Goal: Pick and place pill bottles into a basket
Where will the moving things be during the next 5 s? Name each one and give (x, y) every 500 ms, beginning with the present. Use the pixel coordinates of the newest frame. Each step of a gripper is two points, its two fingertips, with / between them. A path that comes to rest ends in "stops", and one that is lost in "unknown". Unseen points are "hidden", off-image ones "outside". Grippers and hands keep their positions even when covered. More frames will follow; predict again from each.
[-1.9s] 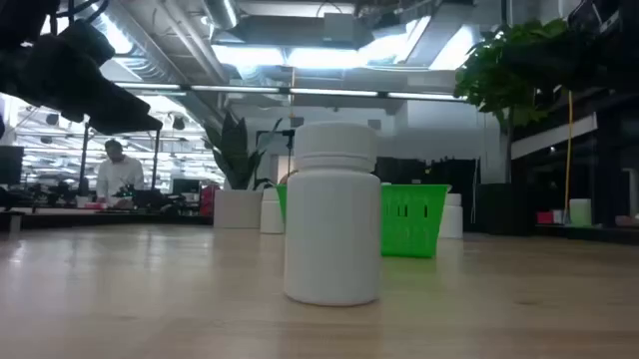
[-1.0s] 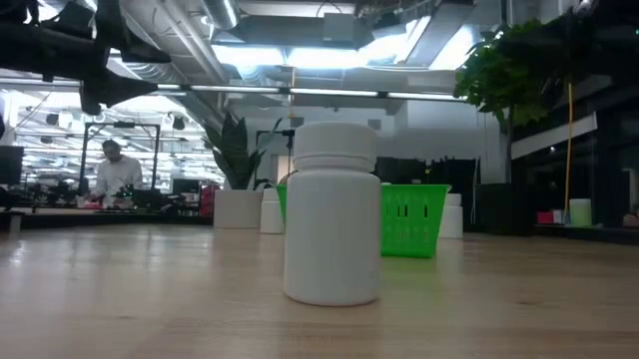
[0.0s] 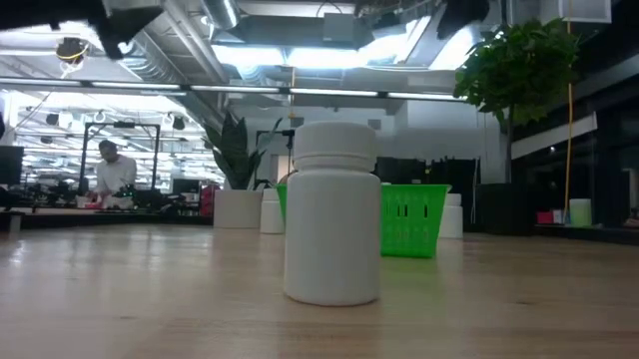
white pill bottle: (449, 216) (449, 216) (449, 216) (431, 189) (412, 161) (388, 109) (397, 101) (393, 166) (399, 183) (404, 200) (411, 208)
robot's left gripper: (168, 8)/outside (216, 35)/outside (220, 41)/(232, 11) (222, 33)/(234, 2) (223, 29)/outside (221, 39)/(232, 14) (223, 37)/(230, 13) (225, 36)/(228, 8) stops
robot's right gripper: (438, 33)/(438, 40) (441, 119)/(445, 131) (444, 193)/(452, 196) (439, 203)/(445, 204) (441, 199)/(444, 202) (385, 93)/(386, 101) (395, 84)/(396, 96) (387, 149)/(388, 155) (409, 188)/(409, 189) (398, 187)/(399, 188) (407, 189)/(408, 189)

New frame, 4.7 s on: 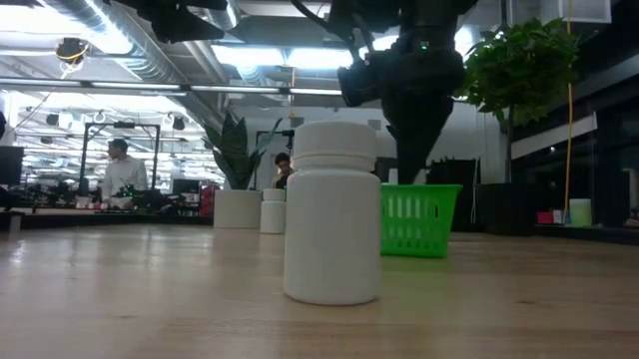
white pill bottle: (406, 206) (414, 210) stops
white pill bottle: (273, 211) (273, 211) (273, 211) (273, 211) (273, 211) (273, 211) (273, 211) (273, 211) (285, 177) (299, 134) (315, 113)
robot's left gripper: (225, 37)/(228, 8) (225, 37)/(228, 8) (225, 37)/(228, 8) (225, 37)/(228, 9) (230, 105)/(228, 88) (274, 152)/(281, 145) (271, 198)/(283, 196) (271, 210)/(278, 207) (295, 164)/(300, 159) (316, 89)/(314, 78) (309, 135)/(301, 129)
robot's right gripper: (401, 188)/(401, 189) (408, 189)/(409, 189) (420, 190)/(422, 190) (399, 125)/(403, 131) (413, 6)/(427, 11) (431, 16)/(438, 27) (431, 8)/(435, 13) (432, 8)/(437, 14) (430, 18)/(436, 23) (417, 10)/(427, 20) outside/(422, 15)

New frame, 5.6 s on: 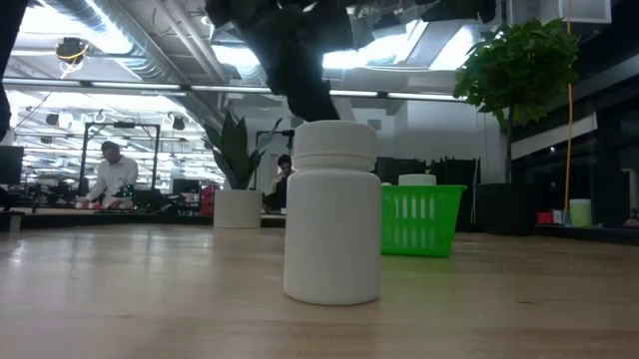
white pill bottle: hidden hidden hidden hidden hidden hidden hidden hidden hidden (517, 106) (394, 89)
robot's left gripper: (338, 135)/(336, 127) (344, 178)/(341, 172) (342, 201)/(341, 195) (341, 183)/(339, 175) (337, 47)/(338, 32) (307, 13)/(317, 4) (315, 35)/(321, 26) (316, 32)/(321, 20) (316, 32)/(321, 20) (310, 27)/(317, 20) (303, 17)/(311, 9)
robot's right gripper: (415, 1)/(421, 17) (415, 0)/(421, 17) (415, 1)/(421, 17) outside/(421, 17) outside/(492, 23) outside outside outside outside (522, 99)/(513, 117) (398, 85)/(396, 99)

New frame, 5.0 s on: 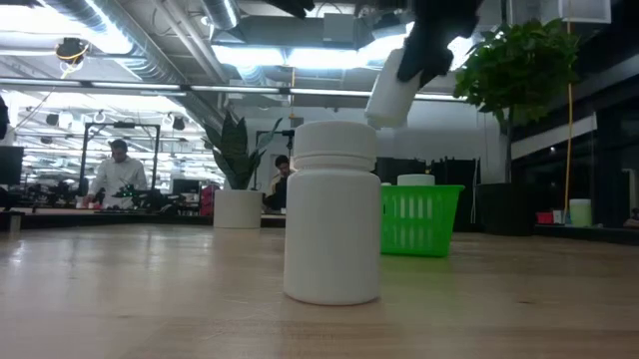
white pill bottle: (394, 89) (361, 114) hidden hidden (363, 181) (366, 190) (368, 204) (366, 207) (365, 207) (368, 209) (370, 211)
robot's right gripper: (398, 85)/(396, 99) (365, 125)/(364, 136) (352, 136)/(352, 146) (354, 159)/(354, 167) (371, 167)/(370, 173) (384, 185)/(382, 190) (386, 199)/(384, 202) (384, 200)/(382, 202) (383, 200)/(382, 203) (382, 200)/(381, 202) (386, 190)/(385, 192)

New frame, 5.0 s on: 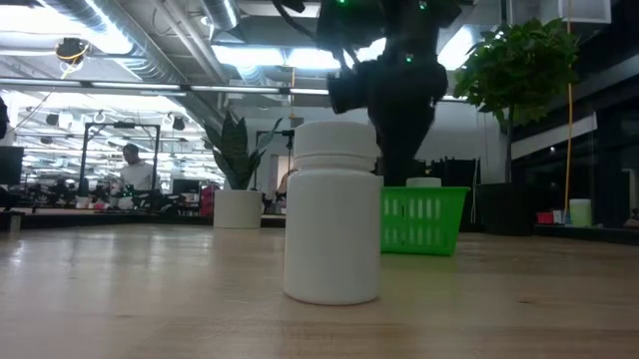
robot's left gripper: (302, 11)/(306, 0) (286, 3)/outside (208, 2)/outside outside outside outside outside outside outside outside (55, 82)/(40, 57)
robot's right gripper: (386, 190)/(385, 192) (386, 125)/(388, 126) (493, 20)/(497, 39) (483, 9)/(478, 11) outside outside outside outside outside outside outside

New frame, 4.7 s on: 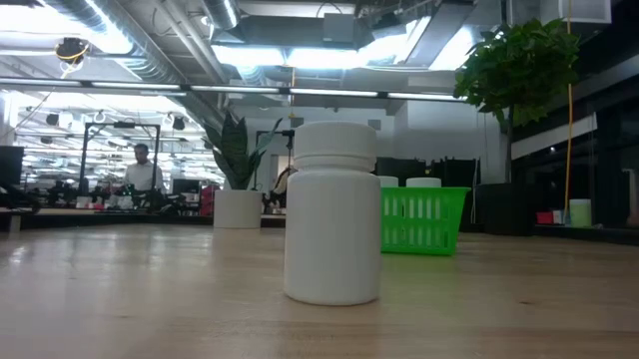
white pill bottle: (423, 213) (423, 213) (423, 213) (423, 213) (423, 213) (416, 213) (405, 213) stops
white pill bottle: (380, 212) (380, 212) (380, 212) (380, 212) (380, 212) (376, 212) (366, 212) hidden hidden hidden hidden
white pill bottle: hidden (185, 74) (346, 84) (346, 123) hidden hidden hidden hidden hidden hidden hidden
green plastic basket: (384, 220) (384, 220) (384, 220) (384, 220) (384, 220) (379, 220) (359, 220) (357, 220) (354, 220) stops
robot's left gripper: outside (201, 71)/(204, 49) (344, 81)/(355, 61) (354, 128)/(364, 111) (336, 147)/(343, 136) (331, 189)/(338, 181) (319, 194)/(325, 187) (313, 189)/(322, 179) (321, 103)/(331, 89) (276, 45)/(281, 35) (254, 38)/(249, 31)

